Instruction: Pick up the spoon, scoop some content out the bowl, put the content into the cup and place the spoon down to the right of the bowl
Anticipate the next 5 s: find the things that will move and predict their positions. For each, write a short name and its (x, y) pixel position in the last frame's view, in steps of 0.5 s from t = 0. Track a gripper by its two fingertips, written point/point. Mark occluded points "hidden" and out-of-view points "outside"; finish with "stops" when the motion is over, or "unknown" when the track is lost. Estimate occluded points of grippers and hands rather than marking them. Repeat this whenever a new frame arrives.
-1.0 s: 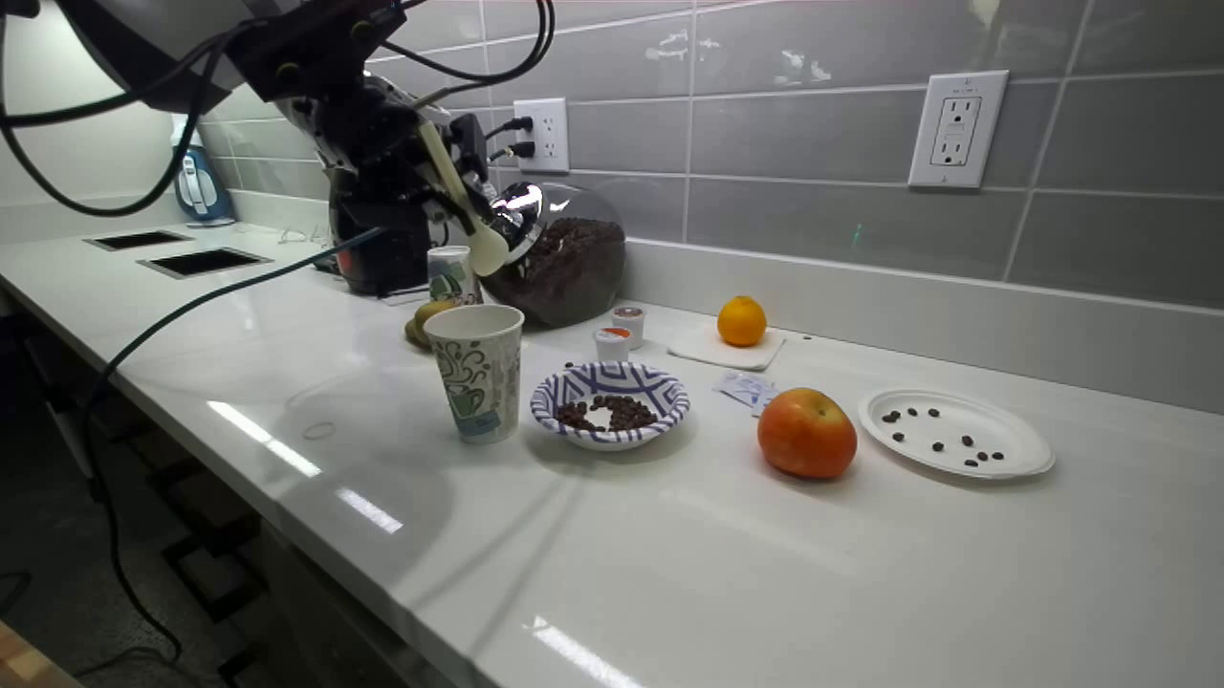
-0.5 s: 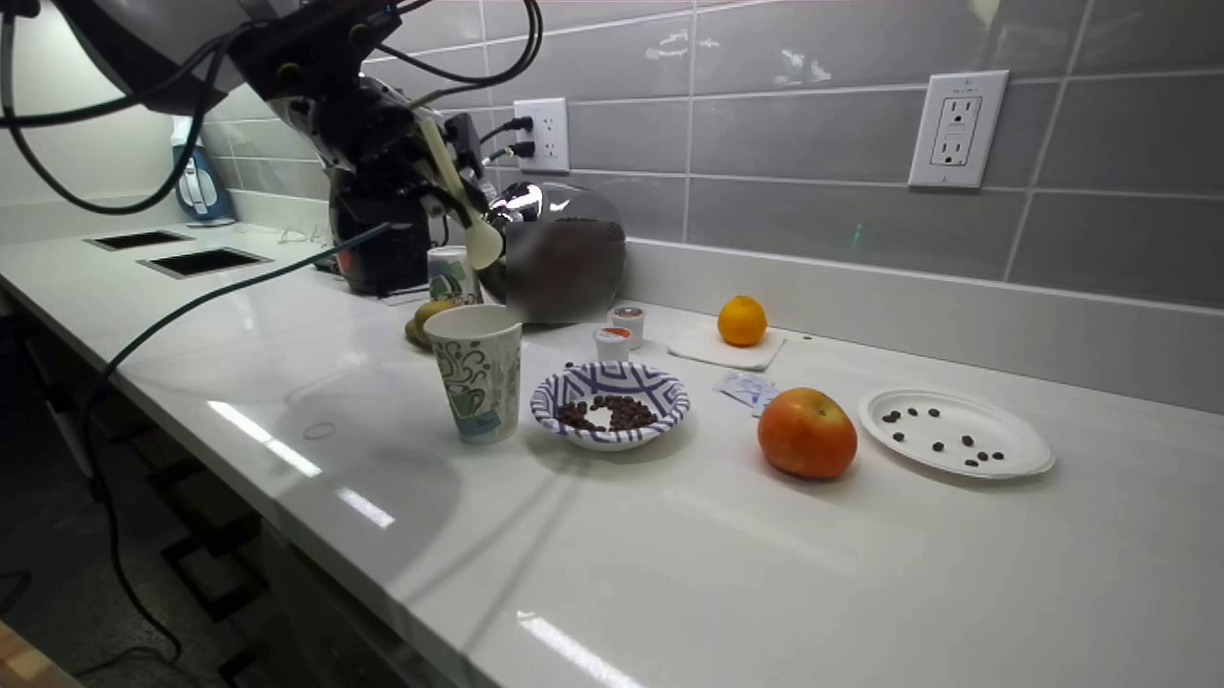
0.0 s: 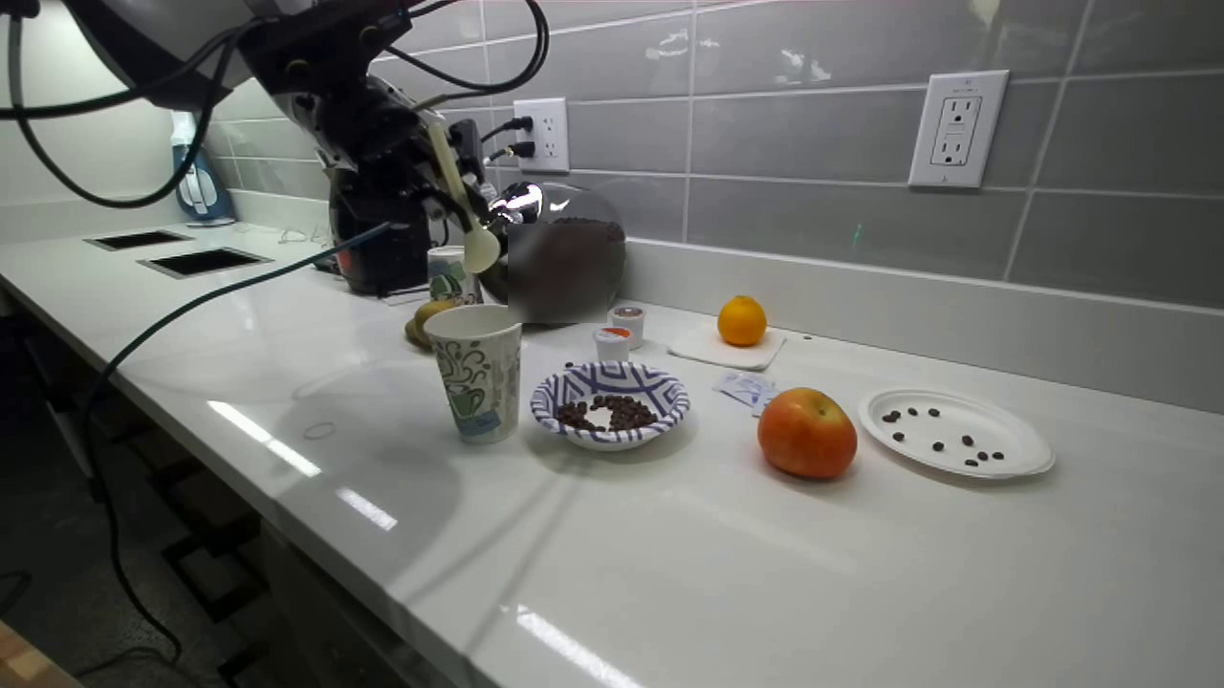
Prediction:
cream plastic spoon: (461, 197) (477, 220) (507, 212) (592, 242) (600, 254) (646, 314) (693, 372) (718, 400) (725, 419) stops
gripper: (484, 210)/(472, 219) (491, 236)/(477, 243) (527, 237)/(512, 242) (617, 289)/(601, 292) (624, 295)/(608, 298) (665, 343)/(649, 344) (719, 397)/(705, 396) (739, 418)/(725, 416) (741, 424)/(714, 421) (815, 353)/(731, 352) (765, 251)/(657, 244)

